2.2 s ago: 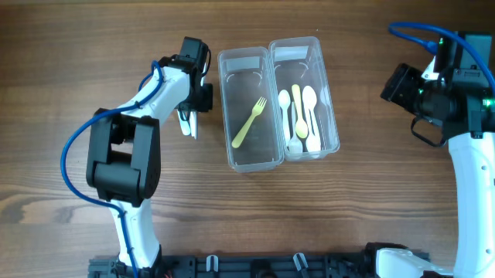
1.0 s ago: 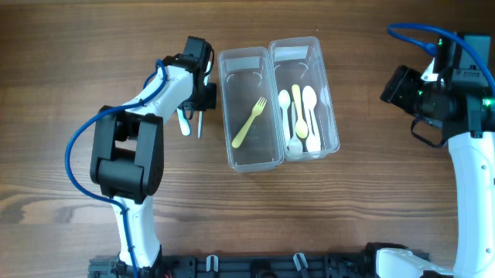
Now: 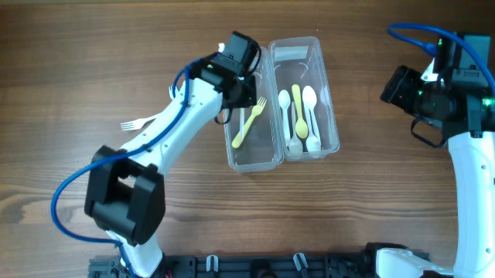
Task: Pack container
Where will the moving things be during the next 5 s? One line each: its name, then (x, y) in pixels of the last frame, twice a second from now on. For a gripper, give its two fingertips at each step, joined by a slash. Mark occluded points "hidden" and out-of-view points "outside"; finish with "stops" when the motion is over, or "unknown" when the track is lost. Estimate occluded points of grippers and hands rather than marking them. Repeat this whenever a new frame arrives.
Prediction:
white plastic fork: (242, 107) (252, 113) (262, 118) stops
white plastic fork: (151, 119) (151, 119) (151, 119) (151, 119) (151, 119) (155, 122) (187, 108) (232, 114) (242, 124) (235, 123) (235, 123)
robot's left gripper: (237, 96)/(244, 95) (179, 95)/(194, 95) (149, 93)/(160, 99) (156, 108)/(168, 120) (158, 114)/(163, 121) (162, 119)/(162, 119) (183, 98)/(183, 99) (249, 93)/(250, 93) (210, 91)/(243, 93) (166, 88)/(183, 80) (172, 102)/(190, 93)

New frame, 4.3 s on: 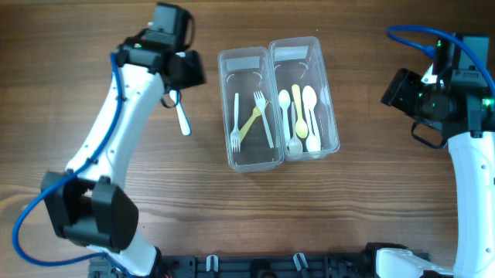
white plastic fork: (264, 119) (264, 119) (264, 119) (264, 119) (264, 119) (264, 119) (264, 119) (264, 119) (262, 119) (261, 119) (254, 121)
white plastic fork: (235, 123) (235, 123) (235, 123) (235, 123) (235, 123) (235, 123) (235, 123) (235, 120) (232, 121) (229, 122) (221, 121)
light blue plastic fork: (179, 110) (179, 110) (179, 110) (181, 109) (180, 110) (179, 103) (241, 112) (249, 131) (249, 131) (249, 131) (241, 131)
clear plastic container of forks: (251, 110) (251, 110) (251, 110) (251, 110) (251, 110) (251, 110) (251, 110) (251, 110) (248, 110) (246, 110) (238, 110)
clear plastic container of spoons: (304, 99) (304, 99) (304, 99) (304, 99) (304, 99) (304, 99) (304, 99) (304, 99) (302, 100) (300, 100) (293, 101)
robot's left gripper: (176, 80)/(199, 74) (170, 100)/(188, 91) (170, 99)/(188, 90) (173, 97)/(183, 94) (175, 97)/(180, 96) (175, 87)/(181, 86) (240, 88)/(247, 88) (239, 100)/(261, 100) (189, 98)/(228, 97) (140, 123)/(189, 119) (130, 127)/(181, 122)
robot's right gripper: (388, 90)/(418, 105) (388, 89)/(418, 104) (389, 89)/(418, 104) (389, 89)/(418, 104) (389, 90)/(418, 104) (389, 89)/(418, 104) (389, 90)/(418, 104) (387, 89)/(419, 103) (374, 125)/(375, 125) (334, 127)/(334, 127) (324, 124)/(325, 124)

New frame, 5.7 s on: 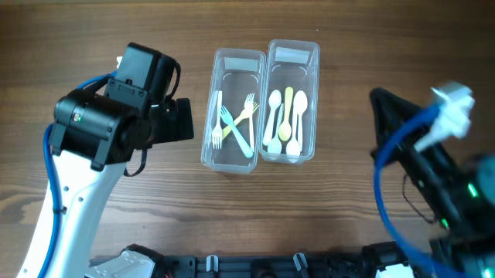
robot's left gripper: (130, 125)/(181, 120) (130, 124)/(181, 119) (130, 124)/(181, 119) (130, 124)/(181, 119) (130, 124)/(181, 119) (130, 124)/(181, 119) (130, 124)/(181, 119) (130, 124)/(181, 119) (96, 75)/(144, 57) (105, 158)/(141, 142) (125, 173)/(154, 156)
robot's right gripper: (373, 92)/(375, 92) (352, 138)/(402, 108) (365, 145)/(422, 122) (348, 167)/(393, 153) (339, 167)/(380, 155) (334, 170)/(373, 159) stops

